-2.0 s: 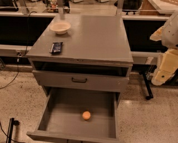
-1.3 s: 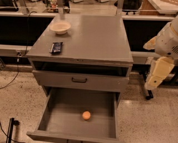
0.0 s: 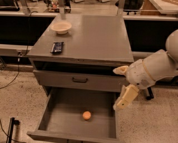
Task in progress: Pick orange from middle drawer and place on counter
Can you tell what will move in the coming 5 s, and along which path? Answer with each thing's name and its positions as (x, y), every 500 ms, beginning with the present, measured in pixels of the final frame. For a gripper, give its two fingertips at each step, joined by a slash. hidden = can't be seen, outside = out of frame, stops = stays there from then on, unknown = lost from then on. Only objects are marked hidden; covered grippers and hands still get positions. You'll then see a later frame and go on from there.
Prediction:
robot gripper: (113, 71)/(115, 108) (110, 72)/(113, 111) (100, 78)/(105, 118) (94, 81)/(98, 121) (90, 83)/(95, 121) (87, 97)/(94, 132) (85, 102)/(92, 137) (86, 102)/(91, 136) (91, 104)/(92, 135) (92, 104)/(90, 135) (93, 105)/(88, 134)

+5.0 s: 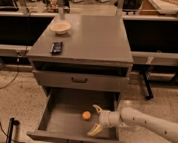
orange: (86, 115) (86, 115) (86, 115) (86, 115) (86, 115) (86, 115) (86, 115) (87, 114) (88, 109) (88, 101) (89, 90)
robot gripper: (93, 105)/(88, 134) (89, 105)/(84, 133) (87, 104)/(82, 131) (88, 104)/(81, 128) (88, 105)/(81, 125) (85, 109)/(81, 120) (83, 109)/(81, 118) (84, 109)/(83, 119) (83, 104)/(84, 115) (82, 96)/(84, 108) (83, 84)/(84, 96)

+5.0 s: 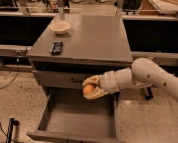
orange: (89, 90) (89, 72) (87, 57) (85, 48) (85, 48) (90, 43) (95, 38) (100, 36) (102, 38) (104, 39) (104, 40)
robot gripper: (83, 84)/(84, 96) (83, 66)/(83, 76) (82, 50)/(81, 60) (81, 42)/(79, 50) (81, 42)/(79, 50) (86, 36)/(83, 44) (93, 32)/(88, 39) (98, 30)/(93, 37) (101, 31)/(95, 38) (103, 33)/(96, 39) (105, 33)/(95, 41)

